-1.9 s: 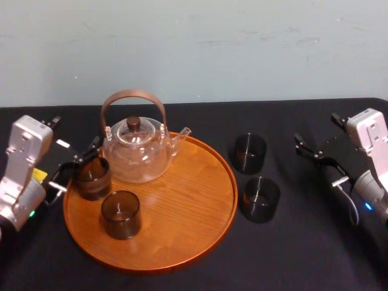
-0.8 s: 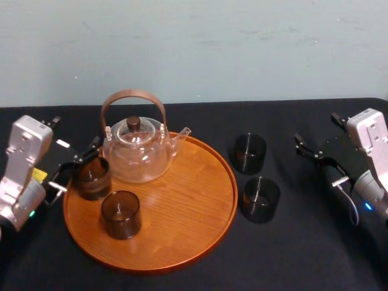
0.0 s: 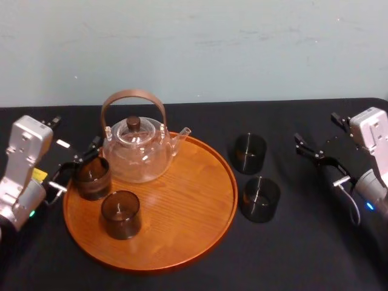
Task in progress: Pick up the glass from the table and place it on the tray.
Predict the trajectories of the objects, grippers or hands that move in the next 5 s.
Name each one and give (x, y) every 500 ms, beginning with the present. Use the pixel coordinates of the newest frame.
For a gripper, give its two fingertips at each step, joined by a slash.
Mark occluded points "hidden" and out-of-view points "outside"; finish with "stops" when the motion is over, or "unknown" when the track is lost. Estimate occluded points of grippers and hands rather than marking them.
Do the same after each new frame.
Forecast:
robot's right gripper: (298, 133)/(333, 115) (305, 138)/(339, 120) (300, 170)/(330, 146) (293, 203)/(316, 173) (283, 214)/(304, 183) (272, 208)/(293, 182) (265, 203)/(286, 179) (257, 198)/(278, 175) (252, 199)/(273, 175) (250, 199)/(271, 176) (251, 197)/(270, 176)

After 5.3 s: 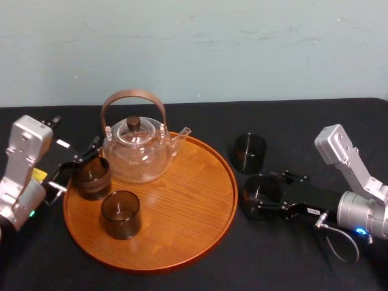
smoky glass cup: (261, 197) (263, 181) (252, 168) (218, 170) (197, 187) (191, 206) (191, 211) stops
robot's right gripper: (251, 197)/(270, 176) (255, 185)/(273, 163) (246, 166)/(264, 141) (206, 172)/(221, 145) (183, 193)/(196, 164) (183, 211)/(196, 183) (182, 217)/(195, 190) (182, 217)/(195, 190) (182, 219)/(197, 189) (185, 219)/(199, 188) (210, 223)/(225, 192)

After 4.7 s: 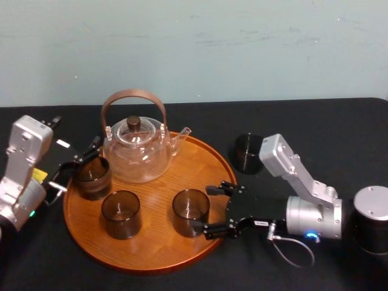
robot's right gripper: (193, 222)/(207, 190) (225, 224)/(239, 192) (258, 204)/(277, 178) (274, 180)/(297, 161) (271, 167)/(295, 150) (260, 163)/(284, 147) (250, 160)/(273, 144) (244, 157)/(268, 141) (240, 156)/(263, 140) (237, 155)/(261, 139) (238, 155)/(260, 140)

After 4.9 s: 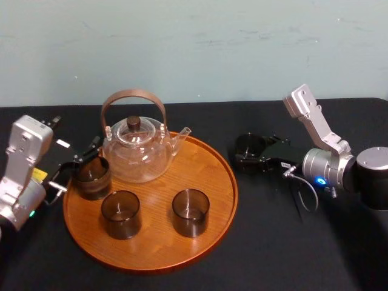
smoky glass cup: (250, 153) (250, 153) (252, 143) (251, 126) (225, 136) (213, 152) (209, 161) (206, 167) stops
robot's right gripper: (238, 155)/(261, 139) (238, 154)/(259, 140) (241, 146)/(262, 131) (241, 126)/(262, 108) (211, 141)/(230, 119) (200, 159)/(218, 137) (196, 172)/(213, 150) stops

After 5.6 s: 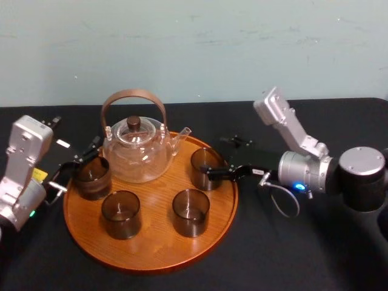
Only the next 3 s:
robot's right gripper: (201, 164)/(221, 141) (215, 143)/(236, 119) (254, 120)/(280, 101) (278, 123)/(309, 110) (281, 135)/(312, 123) stops

